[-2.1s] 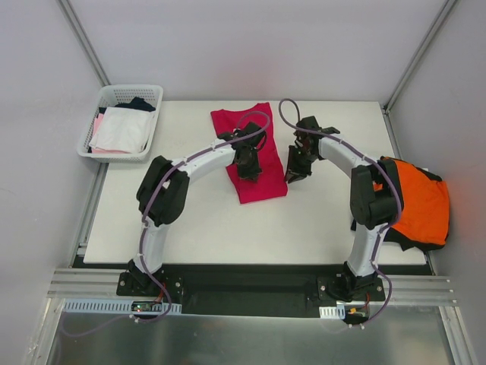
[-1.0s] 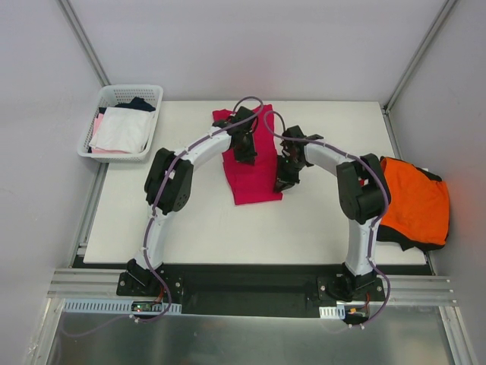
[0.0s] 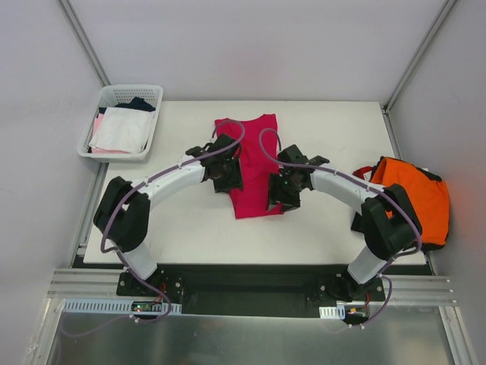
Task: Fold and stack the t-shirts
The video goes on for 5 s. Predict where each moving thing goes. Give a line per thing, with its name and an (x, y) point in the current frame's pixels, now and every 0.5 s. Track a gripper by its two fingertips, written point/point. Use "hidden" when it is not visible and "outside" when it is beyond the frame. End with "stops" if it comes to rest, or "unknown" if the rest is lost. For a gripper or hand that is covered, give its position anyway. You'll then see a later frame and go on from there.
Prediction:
crimson t-shirt: (251, 165) (251, 165) (251, 165) (251, 165) (251, 166) (251, 168) (251, 173) (250, 185) (251, 185) (251, 184) (250, 181)
robot's left gripper: (231, 191)/(242, 189) (219, 230)/(236, 228) (226, 221)/(242, 217) (234, 217)/(249, 210) (237, 217)/(248, 211) (241, 217)/(243, 216) (243, 223)/(244, 223) (241, 237)/(241, 236) (242, 224)/(243, 224) (238, 219)/(239, 219) (238, 203)/(239, 203)
robot's right gripper: (268, 209)/(280, 211) (272, 223)/(295, 227) (274, 211)/(296, 219) (268, 199)/(286, 209) (270, 202)/(282, 210) (278, 213)/(278, 213) (277, 219)/(278, 219) (279, 228)/(279, 228) (282, 222)/(283, 222) (281, 211)/(281, 211) (280, 199)/(281, 199)

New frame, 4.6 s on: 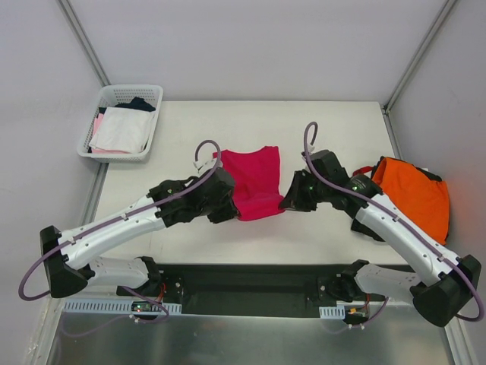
crimson t-shirt: (251, 182) (250, 180) (249, 179) (249, 178) (248, 175) (247, 174) (246, 173) (245, 173) (245, 172) (248, 181) (251, 191)
robot's left gripper: (238, 214)/(239, 213) (237, 198)/(239, 198) (233, 177)/(234, 177) (227, 163)/(228, 162) (224, 155)/(225, 154) (219, 156)/(220, 155) (214, 158)/(231, 152) (216, 156)/(236, 147) (209, 157)/(231, 147) (206, 173)/(228, 164) (210, 174)/(230, 164)
robot's right gripper: (281, 206)/(281, 207) (280, 194)/(281, 194) (277, 174)/(277, 174) (267, 157)/(268, 158) (263, 149)/(263, 150) (259, 151)/(266, 155) (269, 149)/(276, 153) (262, 160)/(264, 161) (254, 152)/(255, 153) (255, 165)/(257, 166) (263, 188)/(265, 189)

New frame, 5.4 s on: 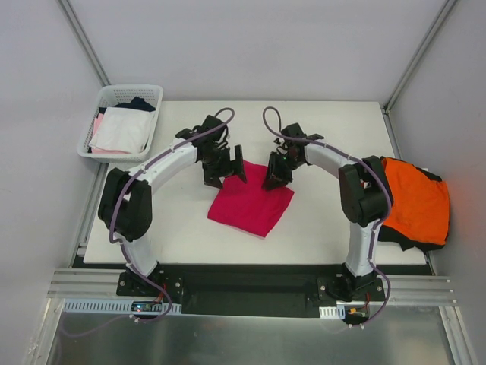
crimson t-shirt: (251, 198) (251, 198) (250, 199) (238, 216) (229, 223) (227, 224) (227, 224) (227, 224) (227, 224) (232, 220) (237, 219)
robot's left gripper: (224, 186)/(246, 180) (246, 177)/(249, 176) (252, 183)/(252, 183) (233, 203)/(233, 203) (217, 212)/(218, 212) (233, 184)/(239, 182) (217, 222)/(220, 221) (199, 242)/(203, 240) (199, 244)/(204, 242) (203, 241)/(208, 239) (206, 238)/(210, 236)
robot's right gripper: (263, 187)/(267, 189) (277, 183)/(281, 184) (292, 199)/(296, 200) (294, 200)/(298, 201) (295, 206)/(299, 206) (293, 207)/(298, 207) (269, 211)/(278, 213) (243, 208)/(251, 208) (237, 212)/(244, 212) (245, 209)/(245, 209) (257, 205)/(257, 205)

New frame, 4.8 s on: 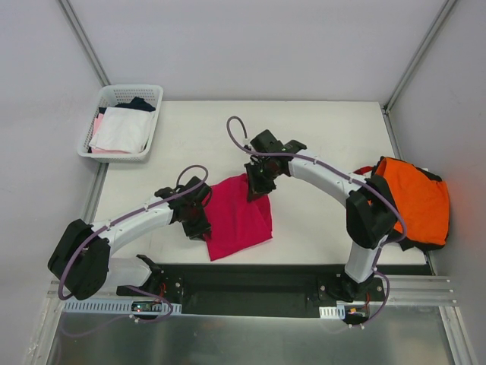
crimson t-shirt: (235, 217) (239, 221) (239, 221) (239, 221) (239, 221) (235, 221) (223, 223) (211, 222) (200, 222) (203, 212) (209, 211)
robot's left gripper: (205, 238)/(210, 236) (206, 238)/(211, 236) (209, 234)/(214, 232) (247, 191)/(252, 190) (249, 205)/(249, 205) (235, 214)/(236, 213) (218, 213)/(219, 212) (197, 213)/(199, 212) (196, 208)/(198, 207) (202, 194)/(205, 193) (214, 194)/(216, 193)
robot's right gripper: (249, 201)/(249, 201) (263, 210)/(263, 210) (266, 208)/(274, 208) (288, 191)/(297, 191) (304, 203)/(304, 203) (306, 204)/(306, 204) (306, 204)/(306, 204) (306, 204)/(306, 204) (307, 207)/(307, 207) stops

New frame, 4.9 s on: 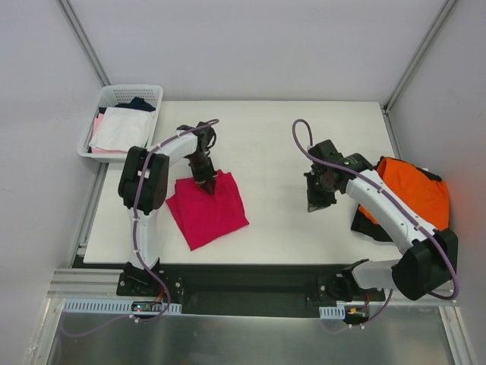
crimson t-shirt: (207, 210) (217, 213) (215, 225) (213, 230) (213, 230) (213, 230) (213, 230) (212, 231) (210, 234) (207, 238) (191, 232)
robot's left gripper: (212, 194)/(214, 193) (229, 200)/(231, 200) (221, 217)/(223, 216) (217, 215)/(222, 214) (223, 186)/(231, 186) (209, 233)/(209, 233) (219, 232)/(220, 232) (214, 234)/(215, 234) (211, 238)/(212, 238) (207, 243)/(207, 243) (191, 237)/(192, 237)
robot's right gripper: (310, 210)/(310, 210) (308, 210)/(308, 210) (309, 212)/(309, 212) (308, 212)/(308, 212) (307, 211)/(307, 211) (305, 219)/(305, 219) (310, 220)/(310, 220) (310, 220)/(310, 220) (310, 221)/(310, 221) (312, 223)/(312, 223) (317, 224)/(317, 224)

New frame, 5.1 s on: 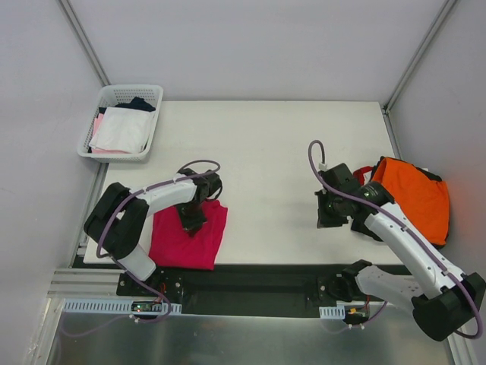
robot's left gripper: (188, 235)/(188, 234) (184, 213)/(185, 213) (186, 208)/(187, 208) (207, 176)/(212, 175) (201, 196)/(208, 195) (179, 184)/(211, 183) (165, 199)/(198, 201) (181, 193)/(212, 198) (198, 164)/(226, 162) (174, 164)/(201, 161) (189, 162)/(211, 159)
robot's right gripper: (319, 226)/(319, 226) (322, 230)/(322, 230) (324, 230)/(324, 230) (327, 229)/(329, 230) (340, 224)/(345, 225) (330, 222)/(360, 230) (336, 197)/(362, 209) (340, 192)/(362, 198) (314, 167)/(328, 165) (319, 157)/(336, 157) (378, 163)/(378, 163)

